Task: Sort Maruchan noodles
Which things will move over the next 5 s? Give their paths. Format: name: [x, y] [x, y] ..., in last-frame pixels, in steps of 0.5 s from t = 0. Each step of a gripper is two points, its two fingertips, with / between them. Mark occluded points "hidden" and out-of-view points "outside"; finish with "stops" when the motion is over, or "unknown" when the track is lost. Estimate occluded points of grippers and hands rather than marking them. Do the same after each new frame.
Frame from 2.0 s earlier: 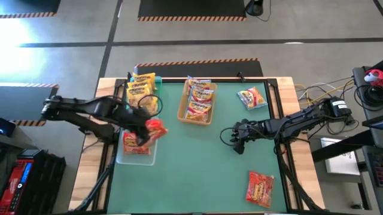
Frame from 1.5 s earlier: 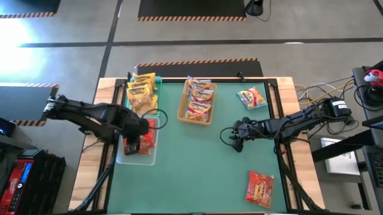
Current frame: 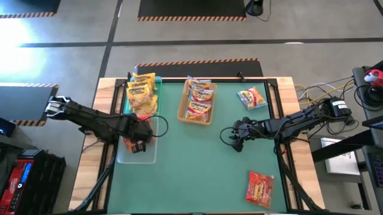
red Maruchan noodle packet: [260, 189] [260, 189] [260, 189] [260, 189] [260, 189] [260, 189] [259, 190] [259, 191] [235, 160] [225, 143] [226, 142]
robot's left gripper: [139, 134]/[139, 135] [134, 133]/[136, 137] [134, 131]/[139, 135] [145, 128]/[151, 131] [172, 130]/[176, 133] [189, 140]/[193, 144] [199, 144]/[201, 148] [198, 148]/[200, 153] [198, 149]/[200, 154] [198, 149]/[200, 154] [199, 143]/[202, 147]
robot's right gripper: [229, 137]/[231, 133] [229, 138]/[231, 134] [227, 138]/[228, 134] [235, 152]/[235, 147] [244, 166]/[243, 162] [266, 189]/[266, 185] [265, 198]/[266, 193] [263, 198]/[263, 193] [232, 166]/[233, 161] [225, 160]/[227, 155] [230, 148]/[233, 144]

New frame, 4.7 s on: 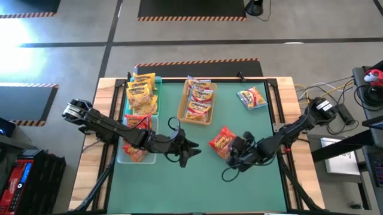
red Maruchan noodle packet: [224, 143] [226, 141] [227, 140] [227, 140] [227, 142] [226, 144] [224, 146] [224, 146] [224, 147] [224, 150] [220, 155]
robot's left gripper: [199, 146]/[201, 151] [200, 140]/[202, 145] [207, 140]/[211, 142] [214, 142]/[219, 144] [217, 141]/[222, 143] [213, 141]/[220, 144] [217, 142]/[224, 145] [218, 143]/[225, 145] [219, 145]/[224, 146] [220, 147]/[222, 148] [218, 152]/[219, 153]
robot's right gripper: [228, 151]/[231, 147] [231, 149]/[234, 145] [233, 145]/[236, 140] [236, 146]/[237, 141] [234, 149]/[234, 144] [234, 151]/[234, 146] [233, 151]/[233, 146] [232, 151]/[233, 146] [232, 151]/[232, 146] [235, 148]/[235, 142] [238, 144]/[240, 139]

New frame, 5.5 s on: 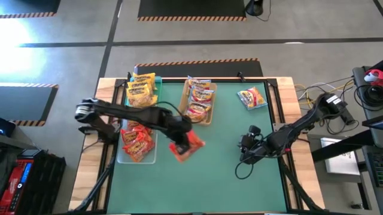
red Maruchan noodle packet: [187, 146] [148, 141] [137, 149] [140, 153] stops
light blue Maruchan noodle packet: [252, 98] [252, 98] [252, 98] [252, 98] [252, 98] [252, 98] [252, 98] [252, 98] [252, 98] [246, 102] [245, 103]
robot's left gripper: [187, 143]/[188, 144] [146, 136]/[147, 137] [138, 144]/[138, 146] [142, 147]/[143, 149] [141, 145]/[144, 150] [155, 129]/[159, 134] [173, 120]/[177, 123] [175, 119]/[180, 123] [175, 111]/[179, 115] [174, 108]/[178, 112] [174, 108]/[178, 112]
robot's right gripper: [238, 146]/[240, 141] [237, 147]/[239, 142] [237, 147]/[239, 142] [237, 147]/[239, 142] [236, 147]/[237, 142] [234, 124]/[237, 120] [240, 104]/[244, 100] [254, 93]/[257, 90] [252, 99]/[255, 95] [236, 111]/[239, 110] [236, 105]/[239, 102]

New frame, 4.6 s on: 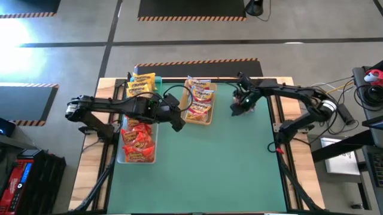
light blue Maruchan noodle packet: [245, 103] [245, 103] [249, 101] [251, 101] [241, 112] [231, 122] [226, 124] [226, 125] [225, 134] [220, 142] [220, 143]
robot's left gripper: [174, 108]/[178, 112] [174, 108]/[178, 112] [174, 108]/[178, 112] [174, 108]/[178, 112] [174, 108]/[178, 112] [179, 112]/[184, 115] [188, 125]/[192, 129] [193, 124]/[197, 126] [201, 128]/[205, 131] [206, 137]/[211, 139] [206, 138]/[210, 141]
robot's right gripper: [232, 114]/[235, 113] [241, 100]/[245, 97] [252, 97]/[256, 93] [254, 101]/[258, 98] [245, 112]/[248, 109] [234, 126]/[237, 123] [228, 137]/[229, 133] [228, 122]/[230, 118] [229, 137]/[230, 133] [223, 147]/[223, 142] [224, 145]/[225, 141]

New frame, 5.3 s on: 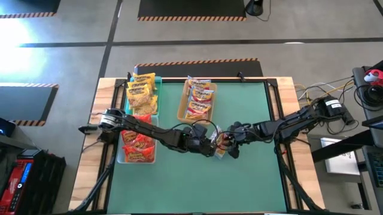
light blue Maruchan noodle packet: [220, 143] [221, 140] [223, 139] [223, 139] [223, 139] [220, 140] [217, 140] [215, 140] [212, 141] stops
robot's left gripper: [206, 137]/[210, 140] [209, 138]/[212, 142] [216, 135]/[220, 137] [213, 133]/[218, 137] [212, 128]/[219, 133] [211, 130]/[218, 134] [207, 133]/[215, 137] [206, 132]/[214, 136] [206, 135]/[213, 139] stops
robot's right gripper: [222, 144]/[223, 140] [225, 142]/[226, 138] [225, 142]/[227, 138] [225, 142]/[226, 138] [225, 142]/[226, 138] [224, 141]/[225, 137] [222, 142]/[223, 137] [216, 144]/[217, 140] stops

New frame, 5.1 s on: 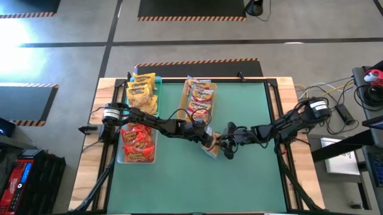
light blue Maruchan noodle packet: [212, 142] [213, 143] [213, 138] [214, 128] [210, 116] [197, 112] stops
robot's left gripper: [208, 139]/[211, 140] [210, 139]/[211, 140] [211, 133]/[212, 134] [216, 126]/[216, 126] [213, 109]/[213, 109] [192, 108]/[192, 108] [195, 115]/[195, 115] [194, 110]/[195, 112] [195, 104]/[197, 110] [186, 101]/[187, 107] [167, 100]/[169, 105]
robot's right gripper: [215, 143]/[216, 139] [221, 140]/[221, 136] [224, 139]/[225, 135] [225, 139]/[226, 135] [225, 139]/[226, 135] [225, 137]/[227, 133] [225, 136]/[227, 132] [225, 136]/[227, 132] [226, 135]/[227, 131] [228, 129]/[229, 125] [230, 110]/[232, 107]

